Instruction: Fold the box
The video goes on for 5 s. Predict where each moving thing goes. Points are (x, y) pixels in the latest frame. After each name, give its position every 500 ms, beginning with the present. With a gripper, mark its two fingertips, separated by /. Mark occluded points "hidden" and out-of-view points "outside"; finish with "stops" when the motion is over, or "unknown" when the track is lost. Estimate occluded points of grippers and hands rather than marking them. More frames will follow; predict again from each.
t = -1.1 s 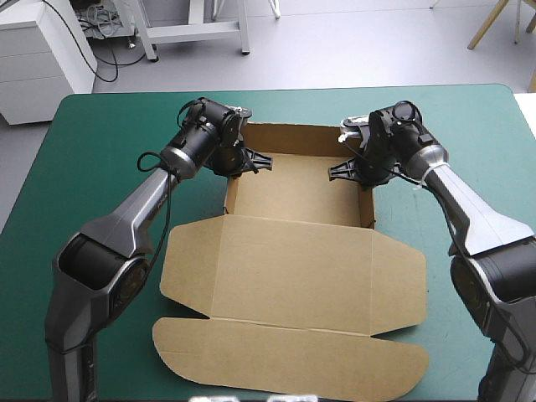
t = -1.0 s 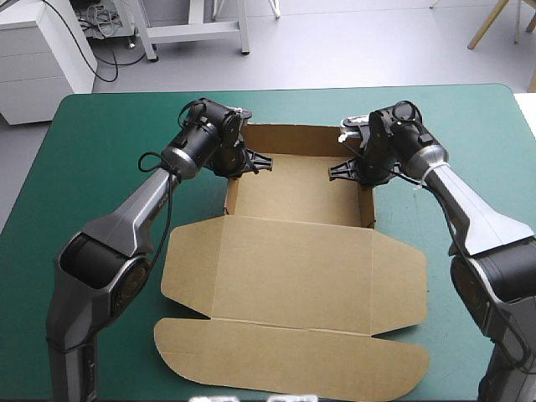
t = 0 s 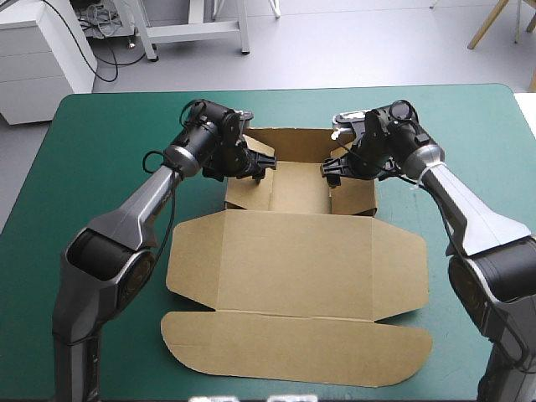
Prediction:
brown cardboard box: (298, 258) (298, 258) (298, 258) (298, 258) (298, 258) (306, 254) (367, 228) (442, 202) (457, 208) (472, 214) (477, 216)
left gripper: (220, 179)/(259, 180) (188, 160)/(213, 162) (156, 140)/(168, 144) (119, 145)/(121, 150) (79, 222)/(81, 226) (67, 250)/(70, 254) (69, 252)/(72, 256) (66, 251)/(70, 256) (61, 250)/(64, 254) (55, 248)/(58, 252) (65, 266)/(69, 270)
right gripper: (332, 185)/(374, 179) (339, 181)/(379, 176) (345, 177)/(385, 173) (347, 178)/(387, 174) (343, 191)/(379, 186) (355, 186)/(374, 183) (427, 162)/(434, 163) (505, 146)/(516, 148) (490, 150)/(512, 154) (475, 154)/(507, 160) (462, 187)/(485, 190)

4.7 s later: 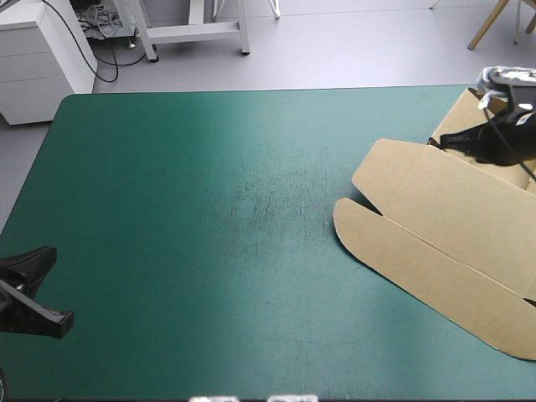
left gripper: (53, 247)/(56, 251) (73, 277)/(77, 281) (100, 301)/(105, 305) (111, 312)/(116, 316) stops
right gripper: (469, 156)/(505, 162) (457, 206)/(474, 207) (455, 249)/(461, 248) (476, 281)/(483, 280) (482, 290)/(490, 288) stops

